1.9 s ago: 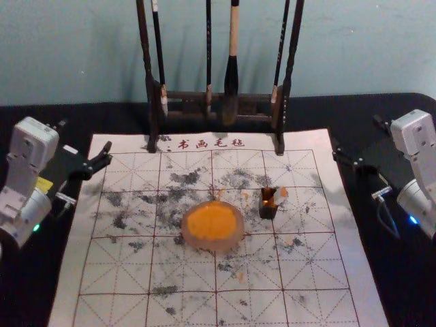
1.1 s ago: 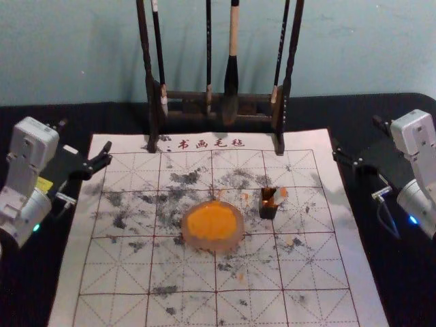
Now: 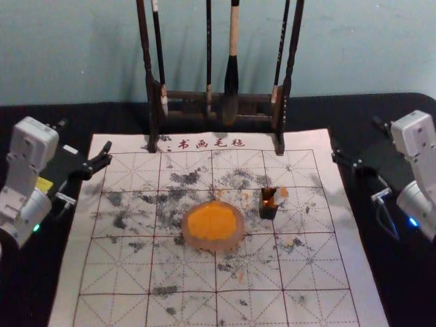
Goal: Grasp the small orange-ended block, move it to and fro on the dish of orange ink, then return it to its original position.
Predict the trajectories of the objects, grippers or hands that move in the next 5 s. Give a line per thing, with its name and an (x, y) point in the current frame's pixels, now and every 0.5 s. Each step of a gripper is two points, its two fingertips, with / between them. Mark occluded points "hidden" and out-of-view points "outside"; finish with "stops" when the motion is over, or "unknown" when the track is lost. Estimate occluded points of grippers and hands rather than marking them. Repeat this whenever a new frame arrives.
robot's right gripper: (334, 141)/(373, 119) (307, 190)/(343, 167) (274, 201)/(310, 180) (266, 186)/(303, 172) (262, 189)/(299, 175) (258, 194)/(296, 180) (259, 194)/(296, 180) (264, 191)/(290, 182) (274, 188)/(282, 186) (275, 188)/(281, 186) (271, 179)/(277, 177)

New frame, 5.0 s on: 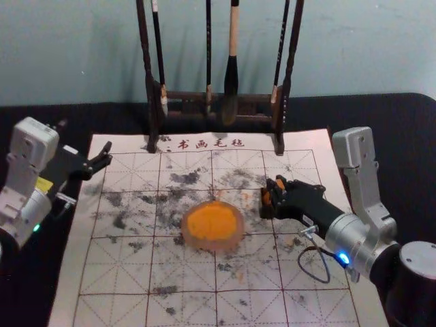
small orange-ended block: (274, 193) (279, 180) (274, 157) (240, 159) (218, 178) (212, 189) (210, 197) (211, 203) (215, 204) (221, 206) (224, 210)
robot's right gripper: (271, 179)/(277, 177) (276, 166)/(281, 162) (266, 142)/(270, 137) (229, 142)/(233, 137) (208, 162)/(211, 157) (201, 174)/(204, 169) (199, 185)/(202, 180) (201, 187)/(204, 182) (208, 187)/(211, 183) (213, 186)/(216, 181) (215, 194)/(219, 189)

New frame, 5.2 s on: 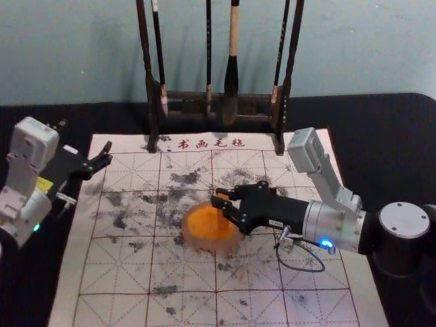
small orange-ended block: (223, 212) (213, 216) (208, 213) (206, 206) (210, 203) (217, 201) (221, 203) (223, 208) (219, 214) (210, 216) (204, 211)
robot's right gripper: (214, 196)/(217, 191) (204, 202)/(207, 197) (195, 199)/(198, 194) (194, 192)/(197, 187) (201, 187)/(204, 183) (210, 185)/(213, 181) (213, 186)/(216, 182) (215, 192)/(219, 187) (211, 199)/(214, 195) (200, 201)/(203, 196) (193, 193)/(196, 189)

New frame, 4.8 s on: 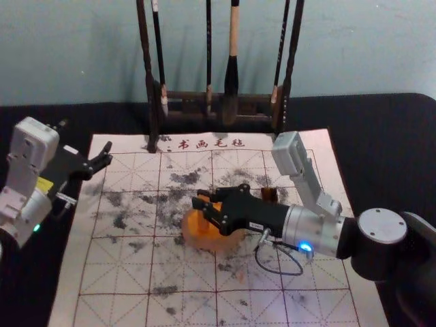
small orange-ended block: (203, 214) (206, 207) (209, 201) (217, 198) (221, 200) (222, 207) (213, 209) (204, 212) (202, 207) (207, 201) (211, 200)
robot's right gripper: (194, 197)/(198, 193) (194, 191)/(197, 186) (203, 185)/(206, 180) (209, 182)/(212, 178) (214, 183)/(217, 178) (214, 193)/(218, 188) (204, 197)/(208, 193) (196, 197)/(199, 192) (193, 190)/(196, 185) (199, 184)/(203, 180) (203, 184)/(207, 179)

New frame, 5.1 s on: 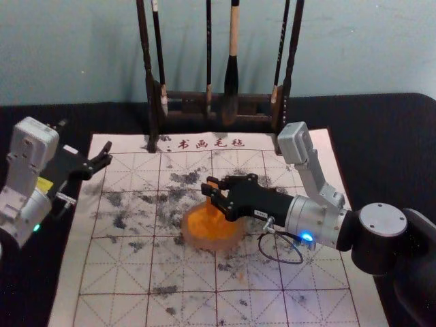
small orange-ended block: (212, 200) (227, 175) (242, 150) (274, 158) (280, 175) (277, 182) (274, 186) (272, 191) (271, 194) (270, 196) (270, 197)
robot's right gripper: (204, 184)/(207, 179) (203, 177)/(207, 172) (231, 131)/(236, 127) (275, 137)/(280, 134) (278, 157)/(283, 154) (273, 162)/(278, 159) (271, 166)/(276, 163) (267, 173)/(272, 170) (266, 177)/(271, 174) (265, 180)/(270, 177) (262, 181)/(271, 175)

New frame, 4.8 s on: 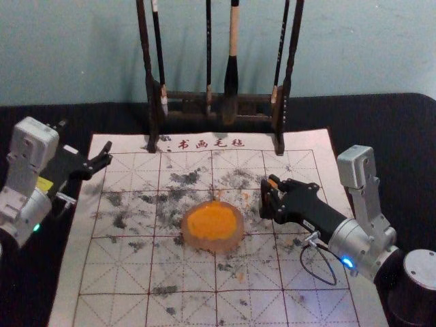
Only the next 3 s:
robot's right gripper: (265, 180)/(270, 177) (257, 183)/(275, 172) (250, 188)/(283, 168) (309, 137)/(351, 123) (303, 183)/(340, 165) (303, 180)/(341, 162) (304, 178)/(341, 161)

